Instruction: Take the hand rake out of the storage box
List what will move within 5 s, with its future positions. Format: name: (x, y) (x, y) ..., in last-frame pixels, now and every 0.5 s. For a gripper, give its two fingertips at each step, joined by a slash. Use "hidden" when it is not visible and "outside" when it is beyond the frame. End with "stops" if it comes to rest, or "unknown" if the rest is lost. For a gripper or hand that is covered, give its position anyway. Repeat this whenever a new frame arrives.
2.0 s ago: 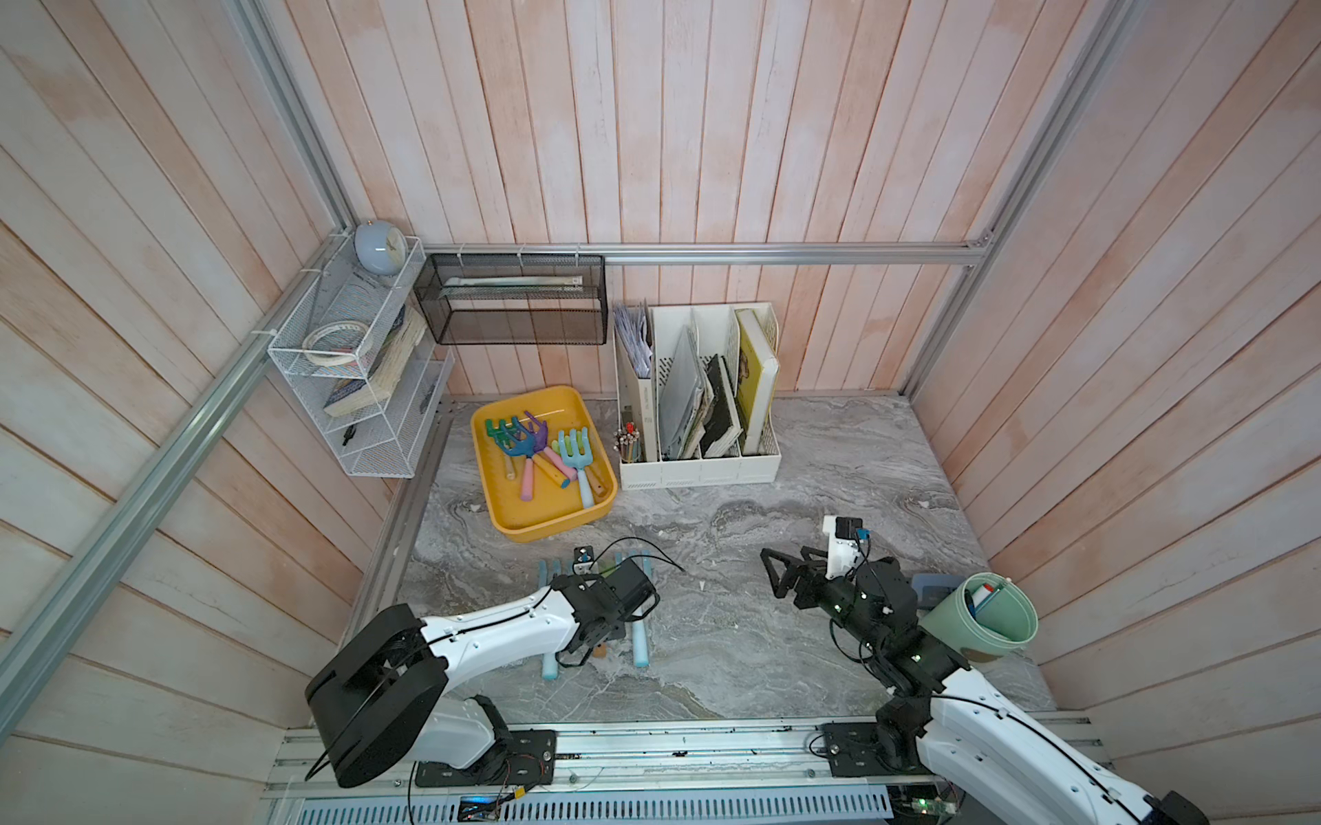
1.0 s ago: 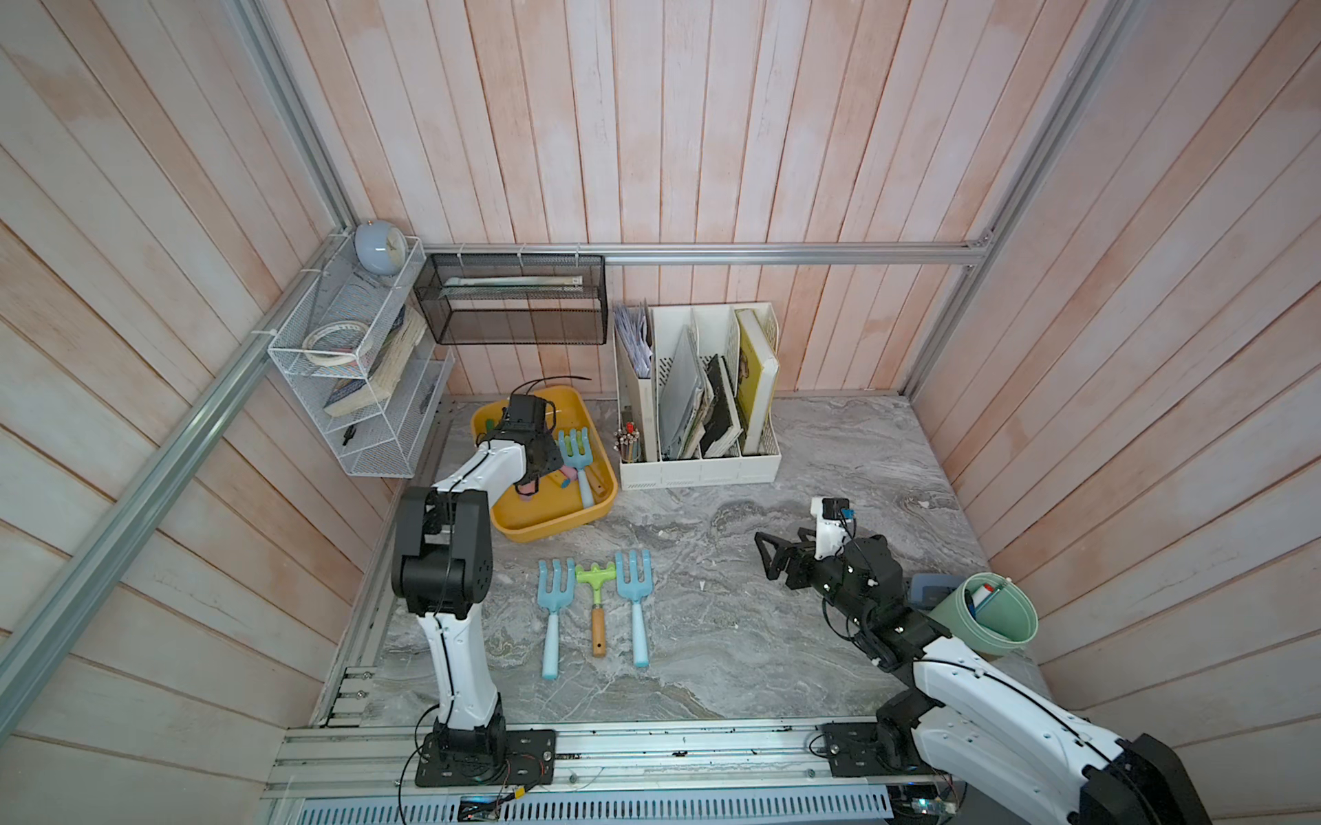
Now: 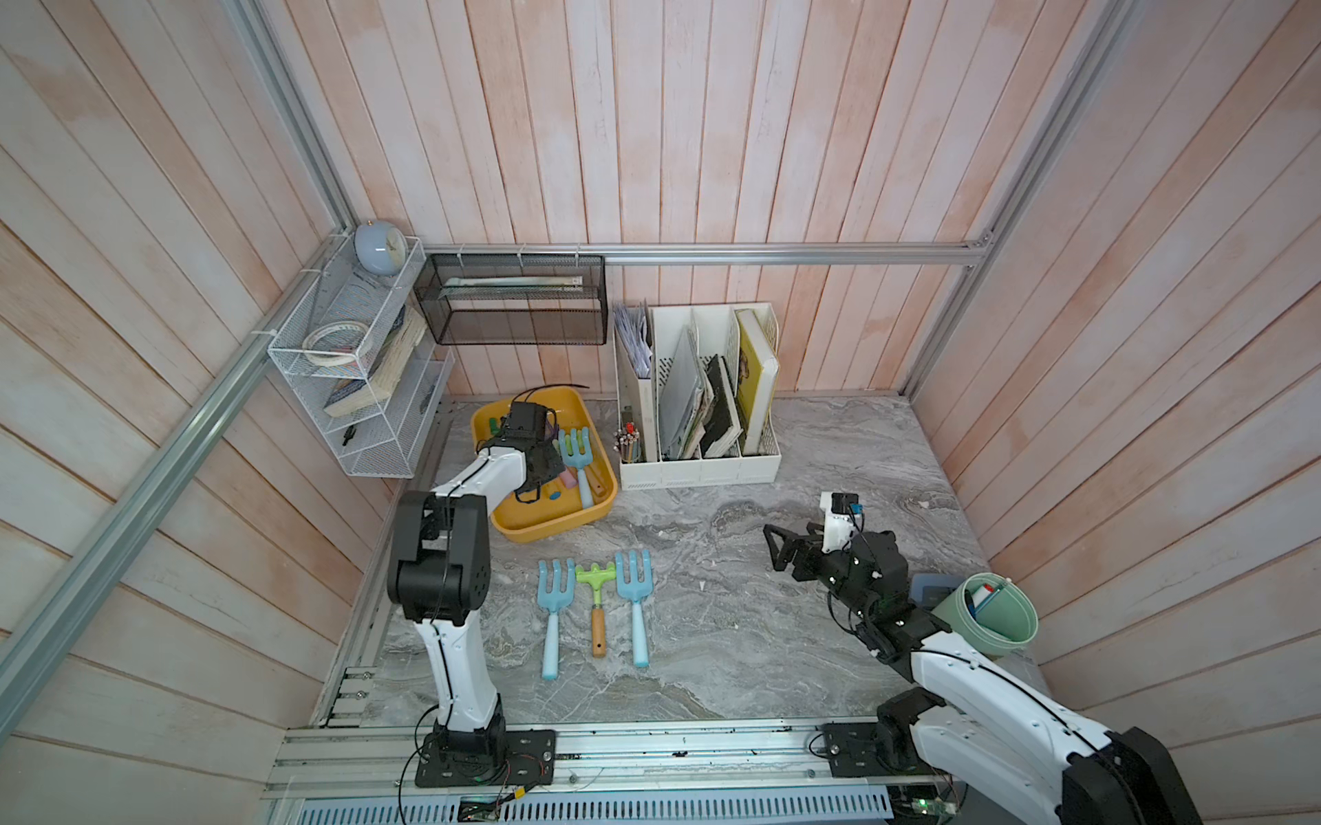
blue rake with yellow handle: (539, 454) (594, 454) (665, 577) (677, 602) stops
robot's left gripper: (538, 473)/(548, 469) (594, 492)/(606, 489) (671, 624)/(683, 625) (666, 629)/(678, 628) (666, 624)/(690, 622) (646, 583)/(682, 579) (637, 585)/(672, 580) (673, 629)/(707, 626) (663, 631)/(702, 628) (530, 498)/(575, 475) (510, 467)/(527, 463)

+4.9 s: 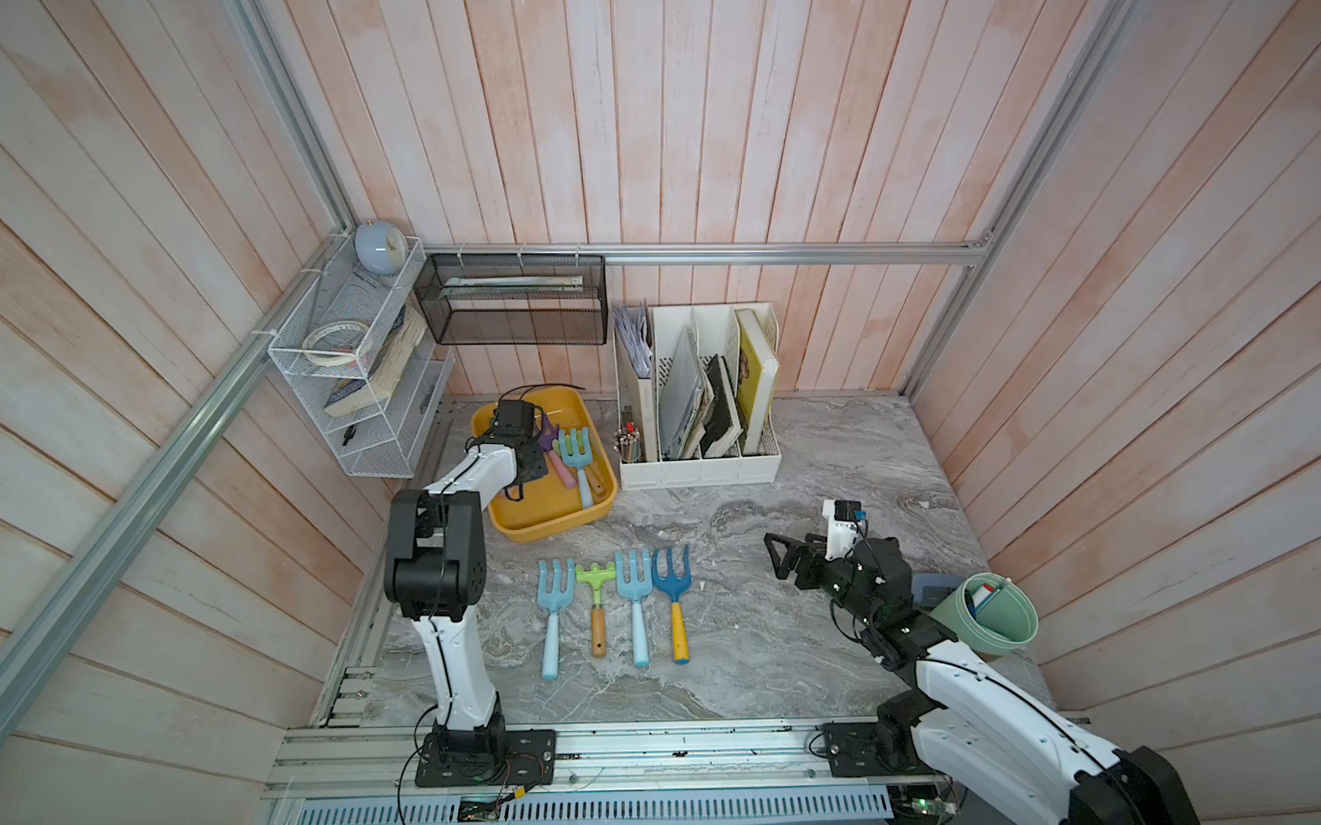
dark green rake with wooden handle: hidden hidden hidden hidden (537, 435) (689, 563) (709, 591) stops
robot's left gripper: (513, 472)/(530, 467) (495, 449)/(512, 446) (497, 459)/(515, 455) (508, 465)/(515, 463) (534, 468)/(543, 465) (685, 582)/(695, 582) (708, 613)/(716, 612) (714, 614)/(736, 612) (611, 523)/(655, 506) (552, 515)/(594, 496) (536, 518)/(582, 502)
robot's right gripper: (767, 536)/(805, 536) (766, 527)/(804, 524) (765, 529)/(804, 525) (765, 529)/(804, 525) (767, 517)/(806, 517) (799, 518)/(843, 527) (808, 520)/(854, 533) (801, 529)/(846, 541) (749, 569)/(785, 572) (711, 604)/(741, 601) (702, 607)/(723, 605)

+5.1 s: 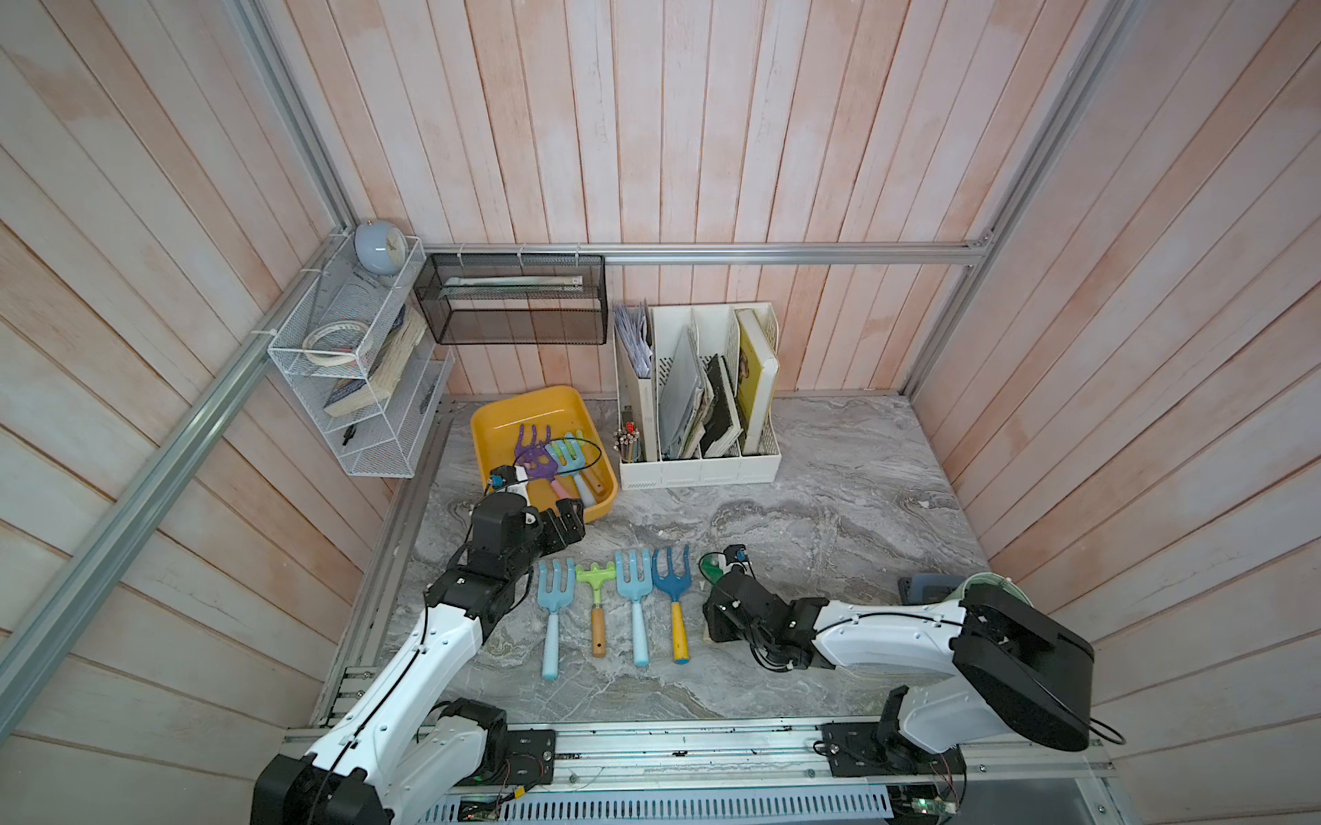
purple rake with pink handle: (551, 474) (551, 474) (551, 474) (551, 474) (551, 474) (551, 474) (548, 475) (535, 478) (534, 479) (532, 481) (568, 454)
robot's left gripper: (535, 520)/(581, 504) (533, 521)/(579, 506) (533, 523)/(579, 507) (532, 523)/(578, 507) (523, 511)/(562, 493) (537, 482)/(560, 473) (544, 484)/(559, 478) (532, 482)/(540, 479) (529, 486)/(547, 478) (531, 490)/(539, 487) (563, 460)/(572, 456)
robot's right gripper: (704, 608)/(725, 606) (707, 609)/(723, 607) (706, 609)/(720, 607) (699, 609)/(723, 607) (697, 565)/(745, 559) (749, 535)/(795, 534) (757, 534)/(801, 534) stops

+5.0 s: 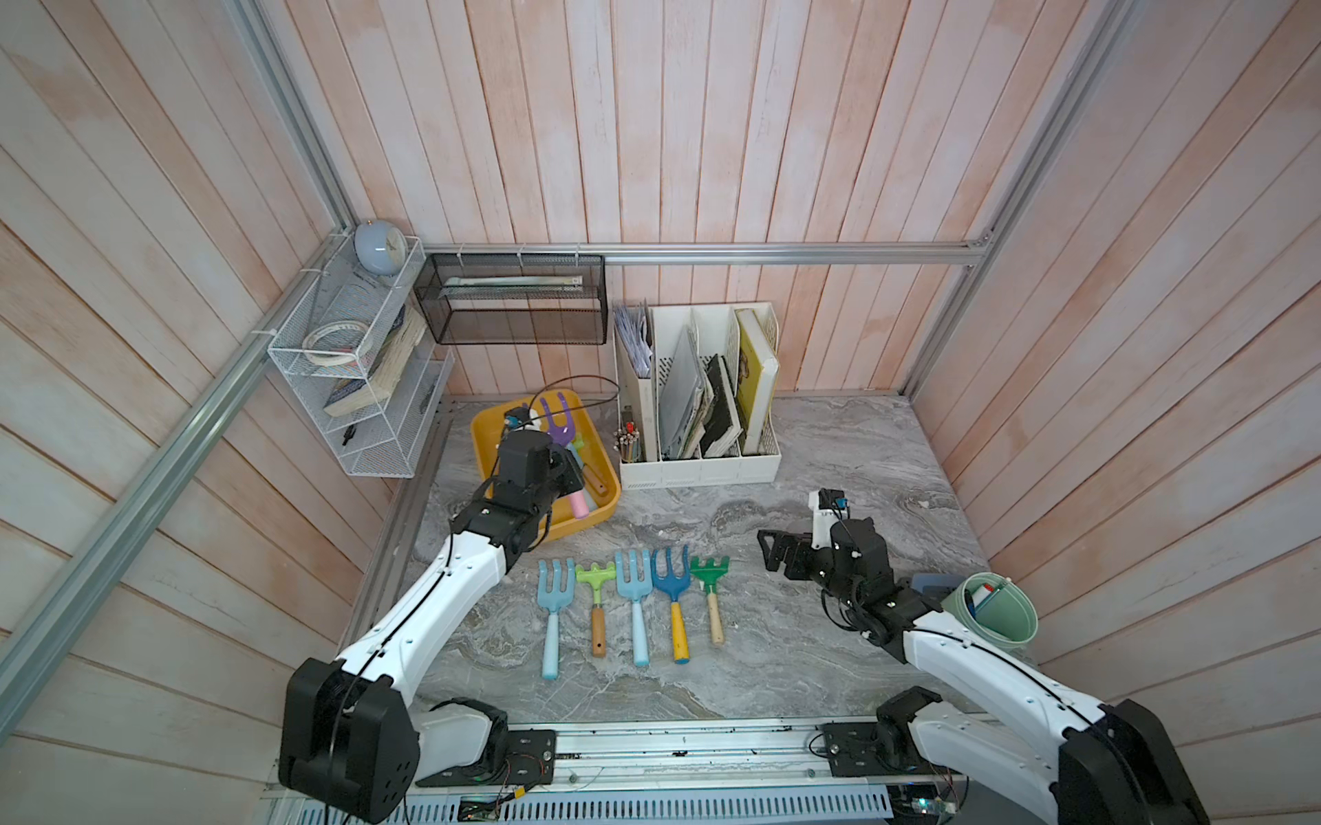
purple rake with pink handle: (568, 454) (743, 540) (770, 552) (774, 568) (774, 569) (772, 568) (767, 567) (756, 577) (757, 587) stops
robot's left gripper: (563, 459)/(572, 456) (739, 542)/(748, 541) (769, 555)/(777, 555) (767, 566)/(781, 567) (738, 528)/(788, 533) (541, 473)/(587, 457) (512, 491)/(559, 474) (509, 490)/(557, 473) (508, 491)/(556, 474) (511, 494)/(559, 477) (520, 472)/(550, 460)
robot's right gripper: (760, 533)/(802, 536) (808, 527)/(856, 546) (819, 538)/(866, 560) (820, 542)/(866, 565) (811, 541)/(854, 561) (759, 569)/(791, 578) (758, 577)/(777, 581) (750, 591)/(762, 592) (753, 603)/(765, 604) (741, 605)/(770, 606) (753, 524)/(801, 530)

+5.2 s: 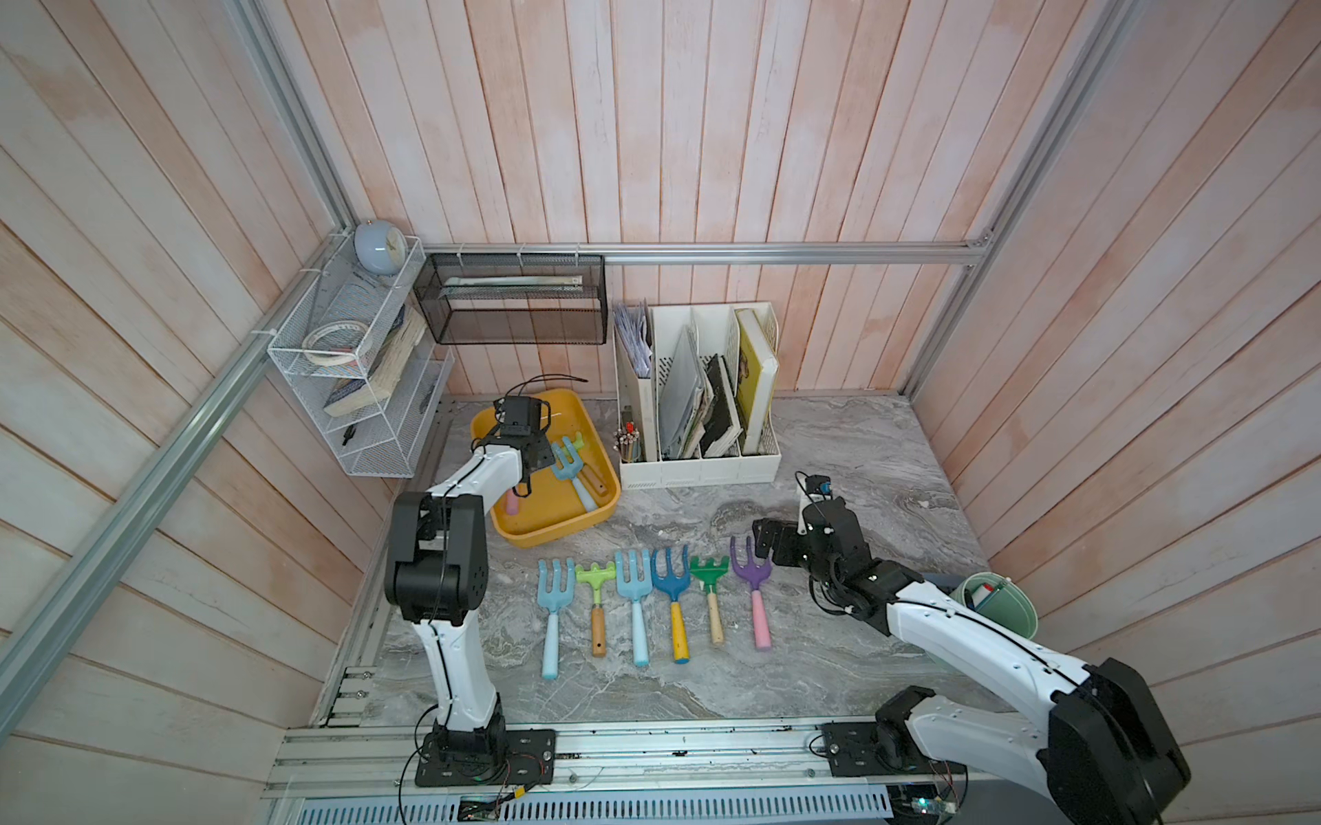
purple rake with pink handle: (514, 470) (513, 469) (527, 462) (596, 459) (632, 466) (658, 469) (829, 464) (804, 548) (797, 580) stops
robot's left gripper: (511, 462)/(540, 452) (499, 480)/(524, 471) (514, 484)/(522, 480) (596, 458)/(605, 455) (638, 475)/(647, 473) (628, 475)/(659, 467) (548, 461)/(595, 452) (525, 490)/(574, 475) (517, 491)/(566, 475) (513, 494)/(561, 477) (505, 495)/(554, 477)
robot's right gripper: (755, 524)/(802, 529) (766, 524)/(811, 529) (761, 522)/(803, 526) (673, 528)/(698, 512) (636, 530)/(653, 516) (647, 516)/(655, 513) (805, 502)/(817, 505) (789, 597)/(800, 601) (783, 613)/(801, 622) (789, 598)/(811, 608) (783, 598)/(793, 601)

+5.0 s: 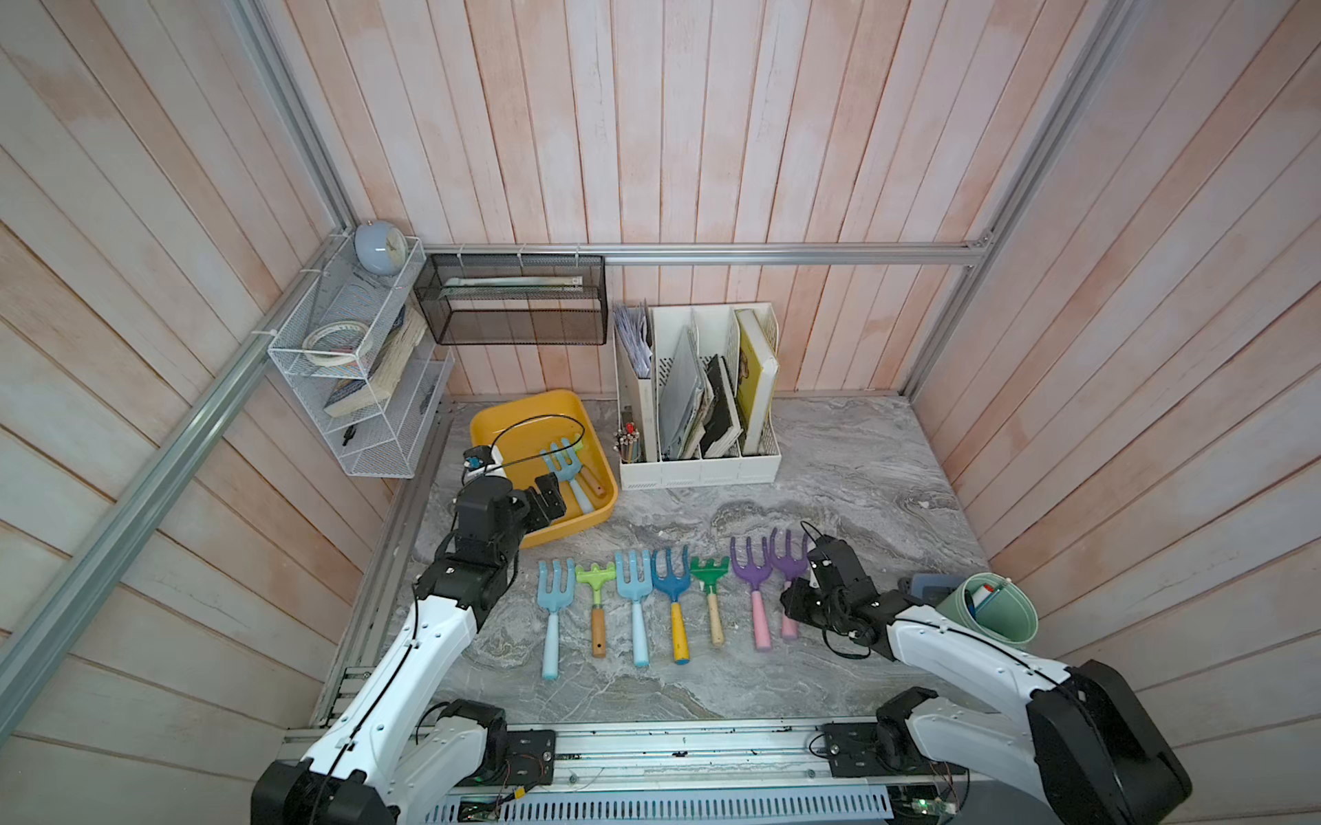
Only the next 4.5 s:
robot's left gripper: (505, 495)/(554, 477) (502, 494)/(551, 476) (500, 499)/(549, 480) (497, 499)/(547, 480) (495, 499)/(545, 480) (494, 501)/(543, 481) (497, 502)/(544, 483) (543, 482)/(570, 471) (560, 485)/(578, 478) (566, 489)/(575, 485)
robot's right gripper: (783, 598)/(793, 601) (790, 601)/(801, 604) (783, 603)/(804, 607) (778, 586)/(803, 591) (782, 585)/(795, 587) (785, 585)/(795, 586) (774, 582)/(807, 580) (779, 513)/(830, 514) stops

